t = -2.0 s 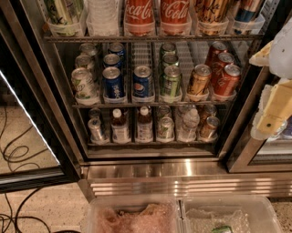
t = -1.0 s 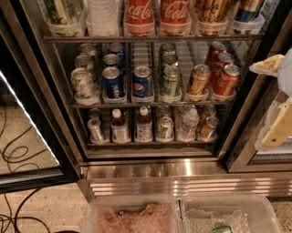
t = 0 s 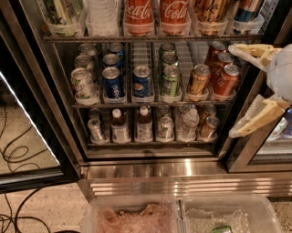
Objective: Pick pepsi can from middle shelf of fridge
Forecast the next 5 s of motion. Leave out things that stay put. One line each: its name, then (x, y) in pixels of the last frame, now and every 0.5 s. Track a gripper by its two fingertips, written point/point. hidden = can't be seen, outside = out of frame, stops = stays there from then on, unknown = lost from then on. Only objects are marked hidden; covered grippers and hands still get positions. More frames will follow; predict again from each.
robot gripper: (229, 48)/(230, 135) (218, 52)/(220, 136) (199, 58)/(199, 139) (188, 64)/(180, 139) (182, 64)/(172, 136) (167, 60)/(156, 131) (151, 56)/(139, 125) (138, 56)/(127, 125) (131, 59)/(120, 125) (126, 61)/(114, 125) (125, 61)/(112, 124)

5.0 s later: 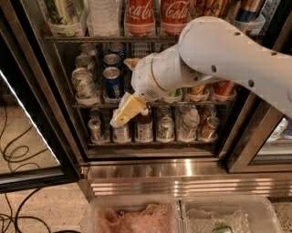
robot gripper: (125, 61)/(112, 124) (124, 60)/(111, 122) (125, 58)/(109, 118) (123, 58)/(107, 116) (121, 59)/(105, 113) (120, 59)/(102, 110) (121, 58)/(99, 107) (122, 58)/(100, 108) (123, 58)/(101, 108) (123, 58)/(102, 109) (121, 60)/(99, 109)

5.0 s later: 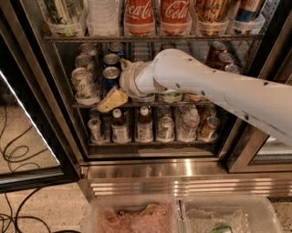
robot gripper: (121, 60)/(99, 109) (119, 60)/(93, 109) (118, 61)/(90, 109) (120, 59)/(89, 109) (121, 59)/(88, 109) (120, 64)/(88, 113) (120, 66)/(88, 114) (122, 69)/(88, 118) (124, 73)/(89, 122) (123, 77)/(89, 125) (122, 80)/(89, 125)

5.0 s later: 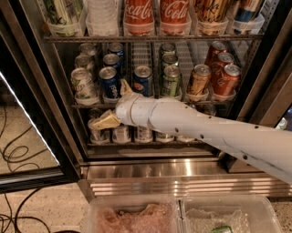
robot gripper: (122, 80)/(89, 125) (123, 78)/(89, 123) (125, 73)/(89, 117) (124, 74)/(86, 117) (126, 75)/(84, 115) (128, 75)/(83, 113) (130, 78)/(85, 113) (132, 77)/(85, 111) (130, 76)/(83, 110) (129, 75)/(82, 109) (129, 73)/(82, 106)

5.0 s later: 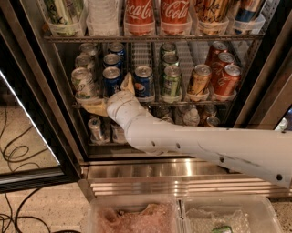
blue pepsi can: (114, 84) (113, 84) (112, 84) (111, 84) (110, 83) (109, 82) (108, 80) (102, 74) (105, 79) (112, 82) (122, 78)
robot gripper: (129, 73)/(82, 106) (126, 74)/(87, 100) (123, 74)/(93, 94) (121, 75)/(97, 89) (120, 76)/(98, 89) (120, 75)/(98, 88) (119, 72)/(96, 85) (113, 66)/(90, 79) (115, 70)/(92, 85) (122, 72)/(98, 90) (134, 67)/(107, 84)

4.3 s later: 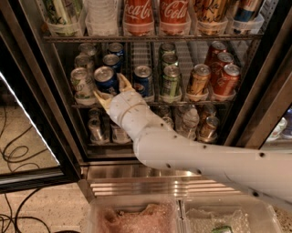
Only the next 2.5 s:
blue pepsi can: (109, 84) (118, 80) (128, 76) (134, 73) (133, 89) (133, 105)
robot gripper: (119, 74)/(95, 91) (130, 69)/(104, 86) (142, 64)/(112, 80) (149, 60)/(118, 77) (148, 76)/(116, 95) (147, 91)/(115, 112)

